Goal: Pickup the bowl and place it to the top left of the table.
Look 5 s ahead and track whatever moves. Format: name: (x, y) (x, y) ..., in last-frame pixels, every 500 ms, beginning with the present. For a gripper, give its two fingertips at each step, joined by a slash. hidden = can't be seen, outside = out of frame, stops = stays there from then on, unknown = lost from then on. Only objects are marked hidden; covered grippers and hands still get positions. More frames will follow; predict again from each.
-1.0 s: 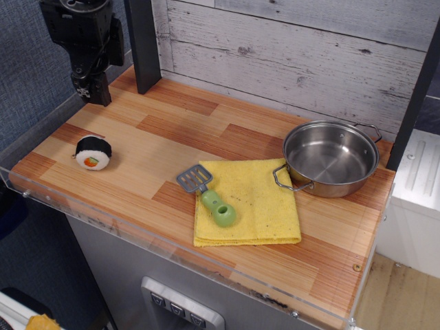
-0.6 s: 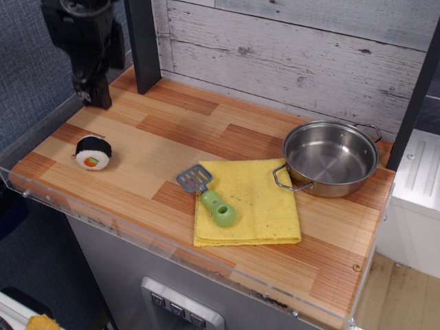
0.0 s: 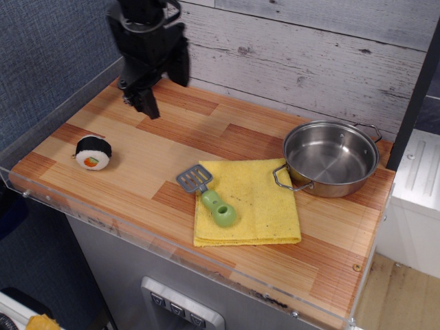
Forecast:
steel pot with two handles: (330, 159) (330, 159) (330, 159) (330, 159) (330, 159) (345, 159) (346, 159) (318, 128) (240, 81) (170, 88) (146, 94)
black robot gripper: (154, 118)/(184, 85) (175, 125)/(218, 106) (221, 131)/(272, 122) (261, 136)/(310, 136) (279, 151)/(319, 155) (293, 158)/(311, 159) (295, 160)/(308, 159) (267, 132)/(279, 130) (193, 93)/(203, 90) (127, 106)/(138, 100) (107, 115)/(118, 109)

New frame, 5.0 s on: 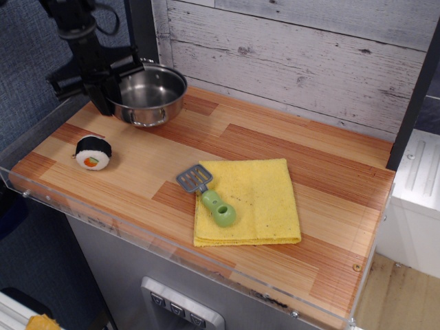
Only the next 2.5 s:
steel pot with two handles: (146, 94) (165, 103) (172, 104) (176, 102) stops
black robot gripper: (107, 115)/(118, 109) (129, 127)/(140, 120) (131, 138)/(153, 124) (127, 139)/(165, 114) (122, 104)/(164, 84) (115, 82)/(157, 60)

